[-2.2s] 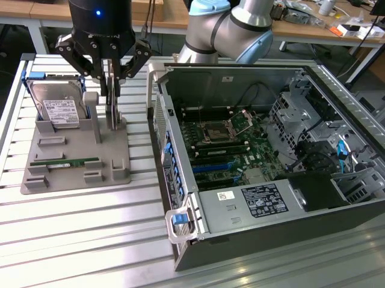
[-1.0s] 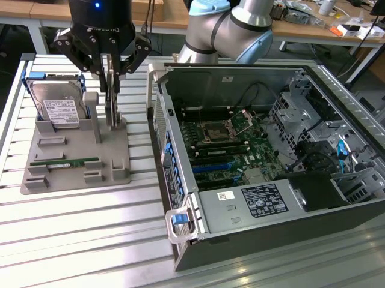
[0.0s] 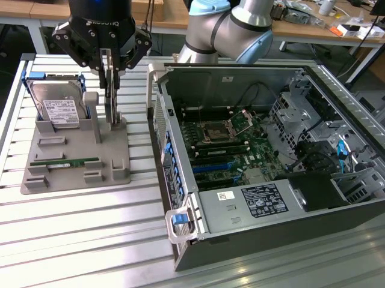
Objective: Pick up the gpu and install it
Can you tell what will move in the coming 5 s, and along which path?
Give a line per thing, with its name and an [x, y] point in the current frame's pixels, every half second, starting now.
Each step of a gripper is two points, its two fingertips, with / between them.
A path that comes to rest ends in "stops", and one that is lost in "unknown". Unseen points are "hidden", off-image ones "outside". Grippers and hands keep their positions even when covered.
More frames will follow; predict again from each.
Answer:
green graphics card with black fan: [111, 89] [110, 87] [110, 85] [110, 83] [110, 80] [109, 78] [109, 76] [109, 73] [108, 69] [108, 66] [108, 63]
gripper: [117, 86]/[107, 86] [117, 84]/[107, 84] [117, 82]/[107, 82] [117, 80]/[106, 80] [117, 77]/[106, 77] [116, 75]/[106, 75] [116, 73]/[106, 73] [116, 69]/[105, 68] [116, 66]/[105, 66] [115, 63]/[105, 62] [115, 60]/[104, 59]

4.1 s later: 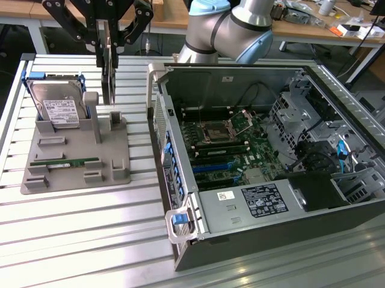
green graphics card with black fan: [108, 68] [108, 66] [108, 63] [107, 60] [110, 59] [115, 59] [120, 59] [125, 59] [133, 59] [139, 59] [145, 59]
gripper: [116, 65]/[105, 65] [115, 62]/[104, 62] [115, 59]/[104, 59] [115, 56]/[104, 55] [115, 55]/[104, 55] [120, 55]/[109, 55] [128, 56]/[117, 56] [133, 56]/[122, 56] [140, 56]/[129, 56] [146, 56]/[135, 56] [151, 57]/[141, 56]

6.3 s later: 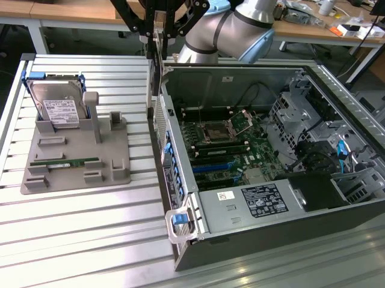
green graphics card with black fan: [158, 60] [162, 60] [166, 61] [170, 61] [174, 62] [176, 62] [179, 62] [182, 62] [186, 62] [191, 62] [199, 62]
gripper: [164, 57]/[153, 57] [168, 57]/[158, 57] [173, 57]/[163, 57] [177, 57]/[167, 57] [182, 57]/[172, 57] [185, 57]/[175, 57] [188, 57]/[179, 57] [191, 57]/[181, 57] [195, 57]/[185, 57] [203, 58]/[194, 57] [211, 58]/[202, 57]

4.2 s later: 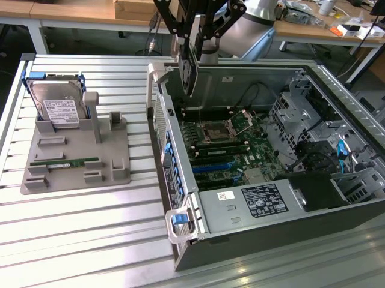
green graphics card with black fan: [187, 62] [194, 62] [201, 62] [208, 62] [214, 62] [221, 62] [226, 62] [236, 62] [241, 62] [243, 62] [245, 62]
gripper: [197, 57]/[188, 57] [207, 58]/[198, 57] [213, 58]/[204, 57] [219, 58]/[210, 58] [225, 58]/[216, 58] [232, 58]/[223, 58] [238, 58]/[229, 58] [247, 58]/[239, 58] [254, 59]/[245, 58] [255, 59]/[247, 58] [257, 59]/[249, 58]

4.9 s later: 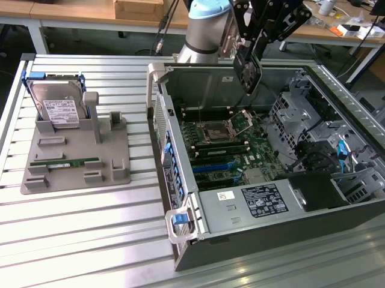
green graphics card with black fan: [244, 62] [246, 62] [248, 63] [251, 64] [255, 69] [258, 74] [260, 79] stops
gripper: [257, 59]/[248, 58] [258, 59]/[250, 58] [262, 59]/[254, 59] [264, 62]/[256, 62] [268, 67]/[259, 67] [271, 72]/[263, 72] [274, 76]/[266, 76] [277, 80]/[268, 80] stops

